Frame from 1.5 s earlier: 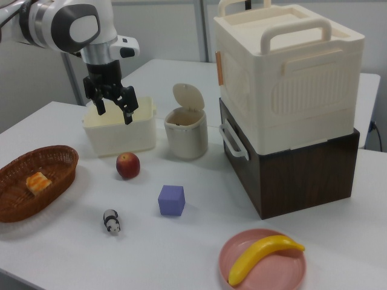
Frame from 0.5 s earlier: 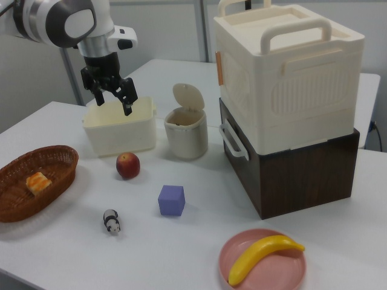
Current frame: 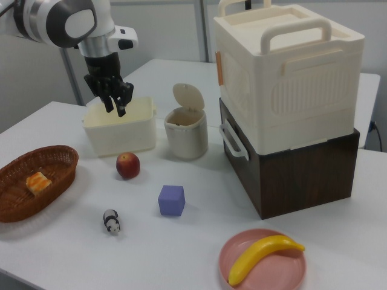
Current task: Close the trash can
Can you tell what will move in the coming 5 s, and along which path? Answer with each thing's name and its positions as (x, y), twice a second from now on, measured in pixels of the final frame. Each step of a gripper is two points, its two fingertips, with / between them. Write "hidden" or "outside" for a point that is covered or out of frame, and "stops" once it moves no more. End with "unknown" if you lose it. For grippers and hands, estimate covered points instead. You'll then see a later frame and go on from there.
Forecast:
gripper: (123, 115)/(111, 111) (120, 111)/(120, 111) (149, 84)/(149, 84) (168, 72)/(167, 72) (175, 72)/(175, 72) (183, 71)/(183, 71) (184, 79)/(184, 79) (186, 77)/(185, 76) (189, 77)/(189, 77) (190, 82)/(190, 82) (192, 87)/(191, 87)

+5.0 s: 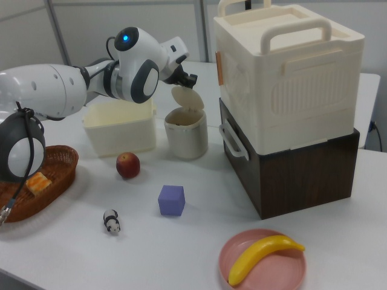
cream trash can lid: (187, 98) (186, 101) (185, 104) (184, 107) (185, 112) (185, 116) stops
gripper: (192, 87)/(191, 87) (189, 92)/(189, 92) (186, 95)/(185, 95) (182, 103)/(182, 103) (182, 111)/(181, 111) (181, 120)/(180, 120) (181, 120)/(180, 120) (173, 96)/(173, 96) (141, 103)/(136, 102) (140, 115)/(116, 110) (137, 111)/(110, 105)

